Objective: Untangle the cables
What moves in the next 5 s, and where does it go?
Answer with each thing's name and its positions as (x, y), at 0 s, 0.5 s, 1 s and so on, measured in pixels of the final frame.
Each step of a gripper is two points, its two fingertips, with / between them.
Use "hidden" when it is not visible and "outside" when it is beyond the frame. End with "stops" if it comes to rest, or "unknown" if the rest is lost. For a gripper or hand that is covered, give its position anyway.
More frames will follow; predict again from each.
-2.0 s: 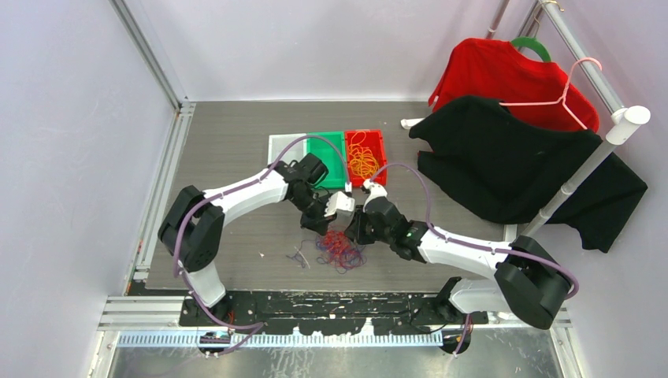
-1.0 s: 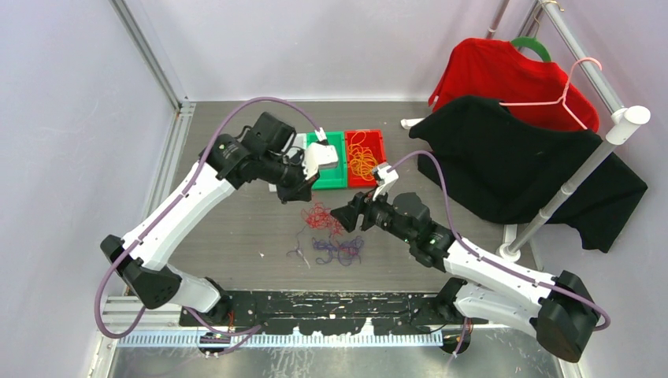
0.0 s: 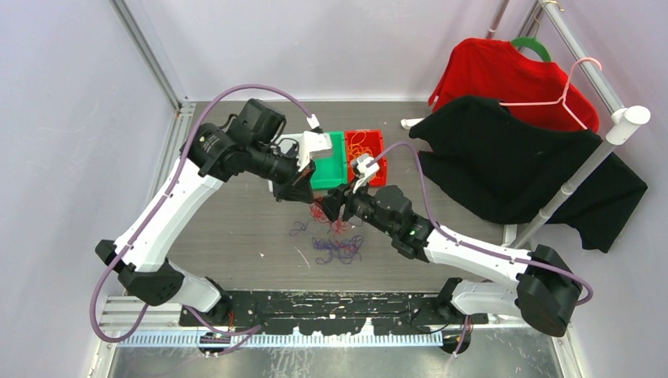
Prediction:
short red cable: (322, 210) (318, 211) (319, 201) (302, 139) (288, 130) (287, 143) (280, 147) (277, 136) (283, 131) (284, 151) (283, 165)
long red cable: (326, 217) (320, 219) (324, 229) (313, 271) (316, 281) stops
small knotted red cable: (333, 222) (324, 227) (327, 235) (319, 274) (322, 283) stops
robot's left gripper: (314, 200)/(314, 200) (311, 198)/(311, 198) (311, 169)/(311, 170) (295, 101)/(296, 102) (288, 82)/(289, 83) (291, 110)/(291, 111) (286, 104)/(286, 105) (288, 92)/(289, 92) (293, 83)/(293, 84) (296, 107)/(296, 108) (289, 128)/(290, 129)
robot's right gripper: (315, 199)/(328, 190) (318, 195)/(331, 188) (322, 213)/(337, 207) (332, 239)/(348, 230) (335, 237)/(352, 229) (344, 222)/(363, 214) (350, 220)/(369, 212) (351, 219)/(371, 212) (353, 211)/(373, 205) (359, 207)/(379, 203) (365, 202)/(385, 199)

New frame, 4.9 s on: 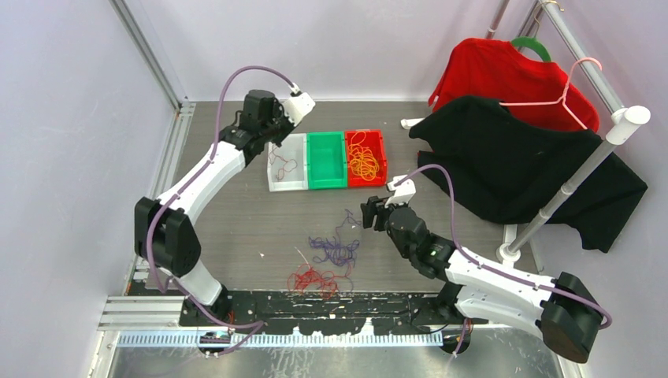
white bin: (288, 162) (288, 162) (288, 162) (289, 162) (291, 161) (291, 166) (289, 173) stops
green bin: (327, 160) (327, 160) (327, 160) (327, 160) (330, 161) (330, 167) (329, 174) stops
red bin: (365, 158) (365, 158) (365, 158) (366, 158) (369, 161) (370, 168) (369, 175) stops
orange cable: (362, 160) (362, 160) (362, 160) (363, 160) (366, 162) (367, 169) (366, 177) stops
long red cable: (316, 281) (316, 281) (316, 281) (316, 281) (316, 281) (316, 281) (316, 281) (316, 281) (316, 281) (316, 281) (313, 263)
robot's left gripper: (288, 126)/(288, 127) (294, 135)/(294, 135) (295, 146)/(296, 146) (294, 158)/(295, 159) (284, 140)/(292, 147) (281, 144)/(295, 156) (288, 184)/(295, 202) (307, 253)/(304, 268) (311, 260)/(309, 268) (309, 264)/(307, 271) (307, 239)/(307, 239)
robot's right gripper: (363, 204)/(383, 200) (379, 173)/(399, 174) (386, 150)/(405, 153) (380, 159)/(394, 161) (383, 164)/(389, 165) (384, 176)/(389, 177) (380, 173)/(400, 176) (387, 165)/(415, 173) (391, 170)/(416, 178) (389, 170)/(410, 177) (381, 170)/(402, 175)

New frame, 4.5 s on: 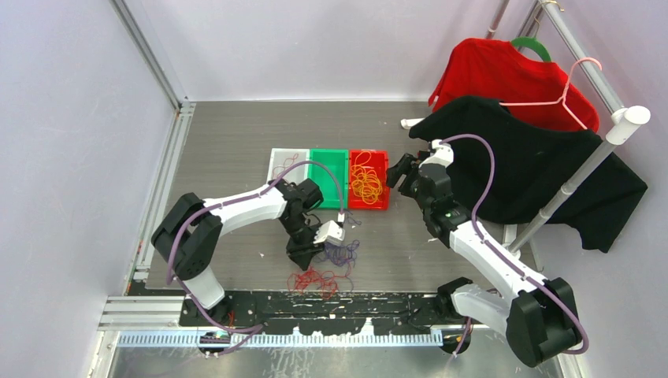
purple cable: (335, 247) (334, 248) (333, 248) (332, 249) (331, 247) (329, 246) (323, 242) (319, 239) (319, 244) (322, 248) (323, 249)
long red cable: (316, 281) (313, 262) (310, 243) (306, 224) (302, 222) (298, 220) (314, 216) (325, 203) (312, 153) (300, 116) (303, 121)
small knotted red cable: (322, 283) (323, 269) (324, 255) (324, 241) (319, 237) (315, 233) (326, 240) (336, 250) (334, 249) (338, 255) (338, 263)
robot's left gripper: (309, 264)/(307, 269) (307, 236)/(307, 236) (302, 196)/(302, 197) (302, 196)/(302, 197) (302, 200)/(302, 200) (304, 192)/(305, 193) (306, 169)/(306, 169) (302, 117)/(302, 118) (275, 39)/(276, 40) outside outside
robot's right gripper: (389, 170)/(410, 177) (379, 170)/(401, 175) (328, 202)/(352, 189) (307, 212)/(330, 194) (302, 201)/(326, 186) (296, 197)/(320, 185) (312, 213)/(334, 204) (326, 231)/(346, 224) (328, 235)/(350, 228) (332, 240)/(353, 232) (329, 247)/(353, 237)

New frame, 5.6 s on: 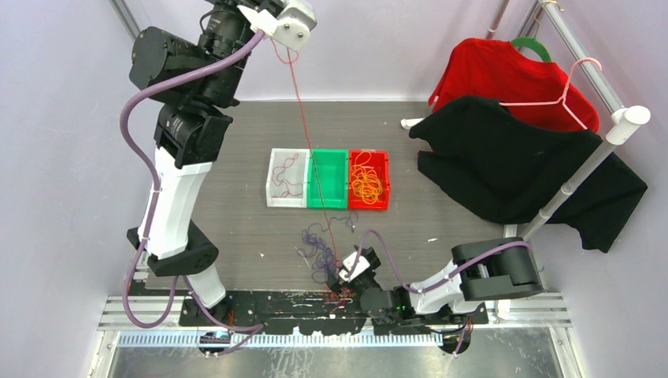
long red cable: (307, 134) (265, 123) (226, 114) (233, 68) (162, 68) (109, 117) (187, 126) (180, 131) (252, 152) (254, 159) (262, 188)
small knotted red cable: (339, 293) (345, 281) (357, 270) (390, 246) (388, 246) (373, 250) (352, 260) (343, 260) (297, 258) (286, 259) (300, 261)
robot's left gripper: outside outside outside outside outside outside outside outside outside/(228, 0) (237, 23)/(238, 24) (264, 60)/(265, 61)
robot's right gripper: (328, 264)/(354, 245) (342, 258)/(371, 244) (347, 249)/(376, 239) (390, 225)/(391, 225) (403, 229)/(404, 230) (370, 228)/(387, 227) (340, 238)/(360, 228) (335, 239)/(361, 225) (275, 236)/(297, 210) (272, 237)/(296, 213) (283, 239)/(306, 214)

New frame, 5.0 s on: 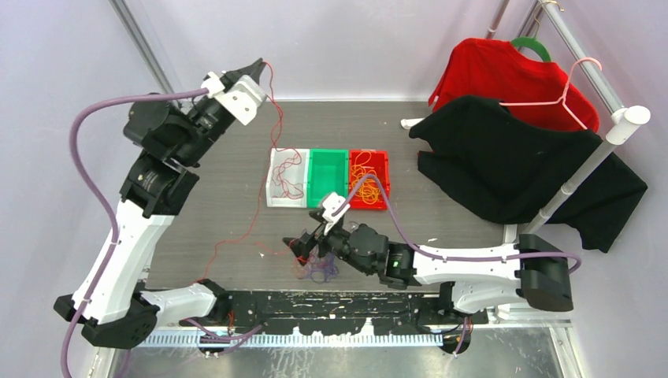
long red cable: (262, 188) (264, 183) (269, 175) (279, 161) (288, 146) (285, 125) (289, 125) (291, 142) (292, 157) (280, 159) (285, 162)
small knotted red cable: (301, 261) (279, 246) (270, 231) (285, 215) (302, 205) (329, 236) (350, 250) (356, 251) (361, 253) stops
robot's left gripper: (264, 60)/(264, 61) (266, 60)/(267, 61) (255, 57)/(256, 57) (256, 72)/(256, 73) (252, 50)/(253, 51) (250, 10)/(251, 11) (263, 0)/(263, 1) (275, 50)/(276, 51) (259, 71)/(259, 72) (242, 69)/(243, 69) (260, 88)/(260, 89)
robot's right gripper: (284, 239)/(307, 214) (240, 236)/(260, 214) (254, 197)/(254, 197) (284, 167)/(285, 167) (282, 180)/(294, 173) (311, 209)/(330, 197) (337, 220)/(353, 211) (344, 220)/(361, 213) (346, 221)/(363, 215) stops

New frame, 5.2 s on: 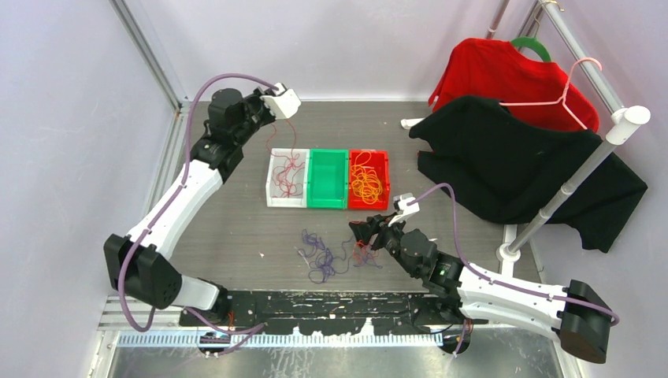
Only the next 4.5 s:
long red cable: (287, 163) (289, 169) (289, 174) (289, 180) stops
small knotted red cable: (363, 253) (363, 253) (363, 253) (363, 253) (363, 253) (363, 252) (361, 251) (353, 249) (333, 245) (326, 243)
robot's left gripper: (267, 94)/(267, 95) (280, 102)/(280, 103) (283, 135)/(283, 136) (289, 159)/(290, 160) (294, 172)/(294, 173) (289, 158)/(296, 169) (288, 145)/(300, 167) (300, 181)/(304, 207) (301, 177)/(310, 198) (306, 206)/(300, 229)
robot's right gripper: (351, 222)/(367, 218) (351, 223)/(367, 219) (353, 223)/(369, 219) (353, 223)/(369, 220) (354, 224)/(370, 222) (356, 221)/(372, 219) (357, 220)/(372, 219) (337, 219)/(351, 215) (308, 220)/(319, 211) (298, 222)/(307, 212)

